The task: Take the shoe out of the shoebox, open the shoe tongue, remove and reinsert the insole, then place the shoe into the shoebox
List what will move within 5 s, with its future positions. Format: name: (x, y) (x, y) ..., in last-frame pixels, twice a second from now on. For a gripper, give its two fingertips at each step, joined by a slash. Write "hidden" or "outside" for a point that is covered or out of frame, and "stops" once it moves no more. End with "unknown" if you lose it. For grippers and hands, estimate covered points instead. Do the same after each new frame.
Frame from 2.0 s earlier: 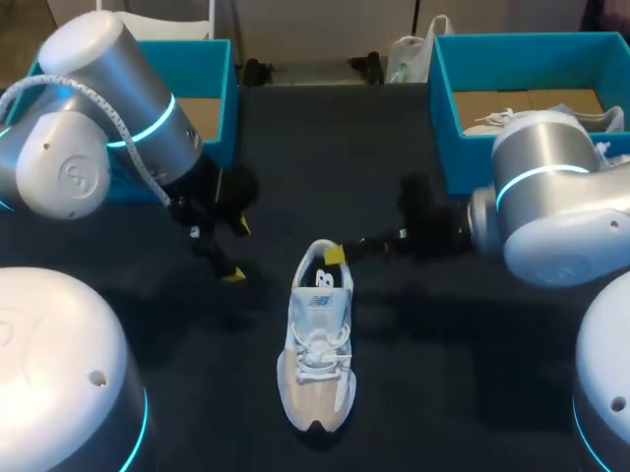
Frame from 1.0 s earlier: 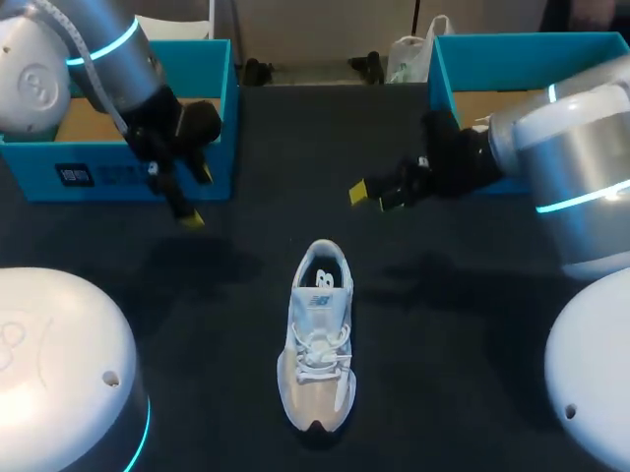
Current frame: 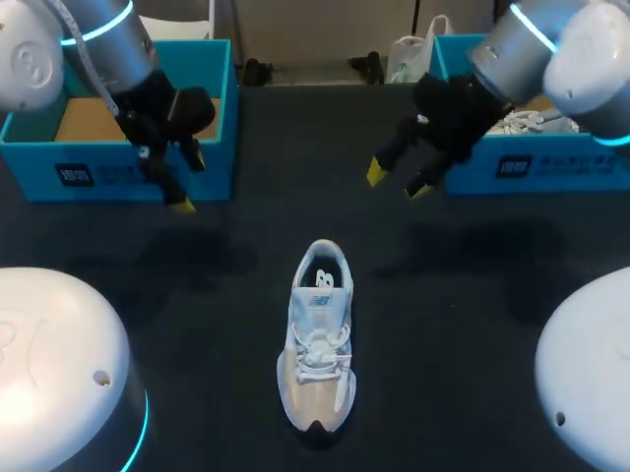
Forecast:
robot's left gripper: (198, 173)/(189, 209) (184, 147)/(168, 182) (171, 122)/(150, 155) (152, 108)/(122, 141) (137, 95)/(102, 125) stops
robot's right gripper: (372, 185)/(406, 195) (364, 195)/(376, 197) (341, 218)/(341, 218) (325, 235)/(325, 235) (313, 247)/(313, 247) (305, 262)/(305, 262) (324, 273)/(324, 273) (332, 280)/(332, 280) (335, 287)/(335, 287) (333, 288)/(333, 288) (338, 290)/(338, 290)

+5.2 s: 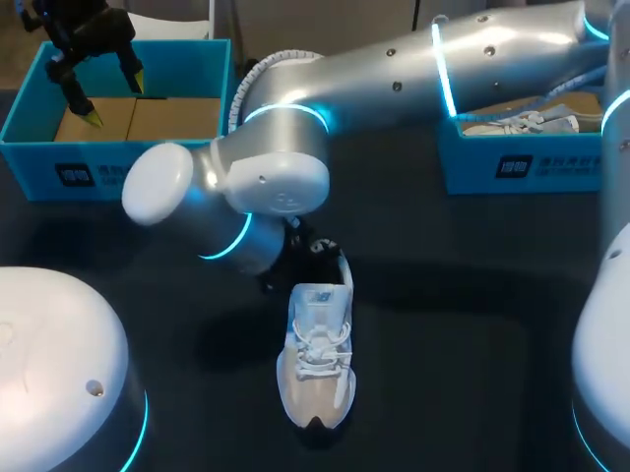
robot's right gripper: (335, 293)/(335, 293) (330, 284)/(330, 284) (341, 285)/(341, 285) (333, 291)/(333, 291) (326, 274)/(326, 274) (339, 289)/(339, 289) (342, 313)/(342, 313) (338, 316)/(338, 316) (331, 305)/(331, 305) (328, 285)/(328, 285) (324, 291)/(324, 291)

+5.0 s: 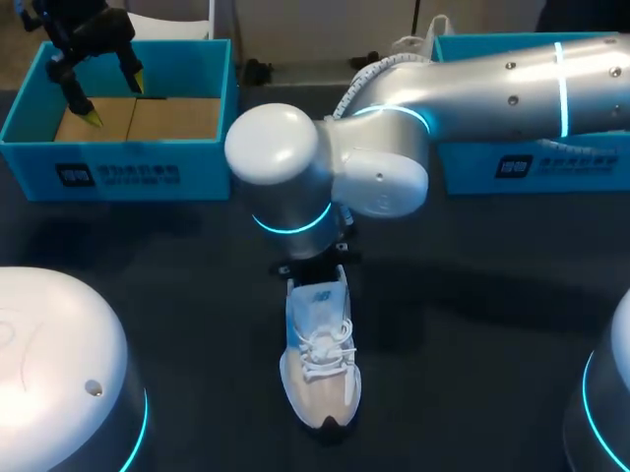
robot's right gripper: (324, 291)/(324, 291) (323, 290)/(323, 290) (314, 301)/(341, 300) (293, 305)/(348, 300) (295, 296)/(349, 291) (285, 315)/(341, 306) (277, 337)/(327, 325) (303, 317)/(322, 312) (315, 302)/(332, 301) (313, 296)/(331, 295) (309, 279)/(330, 274)

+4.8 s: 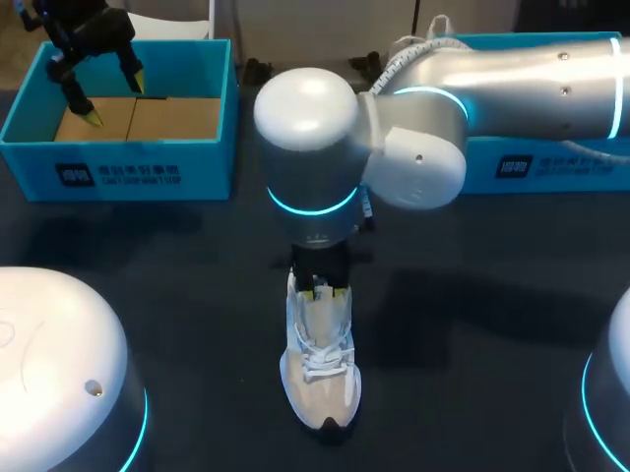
white sneaker: (320, 335) (320, 335) (320, 335) (320, 335) (320, 335) (320, 335) (320, 335) (328, 324) (338, 311) (347, 297) (374, 265)
robot's left gripper: (136, 95)/(101, 126) (136, 95)/(101, 126) (136, 95)/(101, 126) (136, 95)/(101, 126) (136, 95)/(101, 126) (136, 95)/(101, 126) (136, 95)/(101, 126) (136, 95)/(101, 126) (136, 95)/(101, 126) (125, 87)/(102, 118) (91, 68)/(92, 95)
robot's right gripper: (314, 295)/(333, 293) (291, 254)/(324, 237) (290, 263)/(323, 221) (300, 266)/(316, 221) (302, 272)/(309, 226) (318, 275)/(319, 231) (319, 276)/(320, 233) (318, 264)/(318, 243) (316, 253)/(316, 248) (344, 226)/(344, 220) (380, 179)/(380, 173)

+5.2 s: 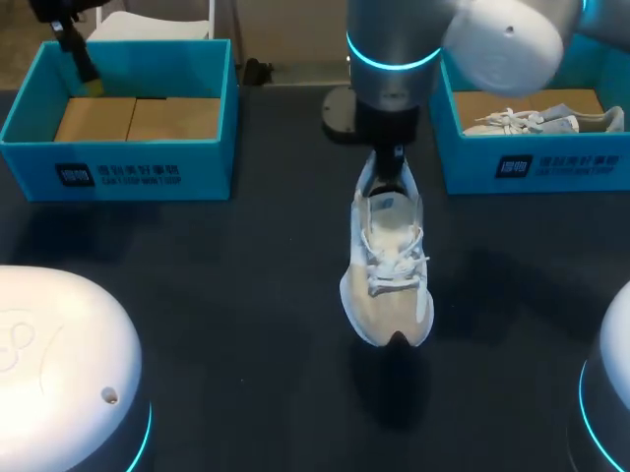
white sneaker: (387, 250) (409, 213) (446, 153) (467, 134) (526, 77) (556, 42) (562, 29) (579, 13) (574, 3) (555, 1) (552, 1)
robot's left gripper: (86, 68)/(98, 93) (53, 74)/(87, 88) (12, 70)/(61, 69) (1, 74)/(55, 60) (1, 78)/(54, 61) stops
robot's right gripper: (387, 174)/(387, 168) (419, 146)/(420, 141) (463, 76)/(463, 70) (469, 69)/(470, 63) outside outside outside outside outside outside outside

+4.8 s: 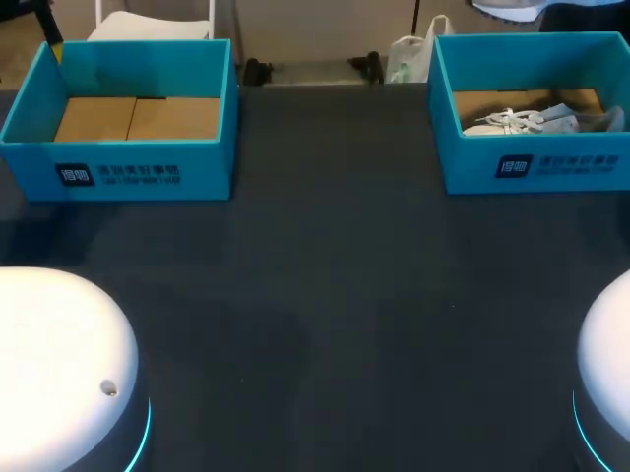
white sneaker: (552, 0) (551, 1) (550, 4) (546, 17) (544, 33) (543, 47) (548, 53) (551, 59) (549, 64) (544, 68) (539, 72)
robot's right gripper: outside outside outside (627, 1)/outside (628, 13)/outside (621, 33)/(627, 30) (626, 36)/outside (628, 40)/outside (627, 48)/outside (618, 48)/(624, 46) (614, 58)/(619, 56)

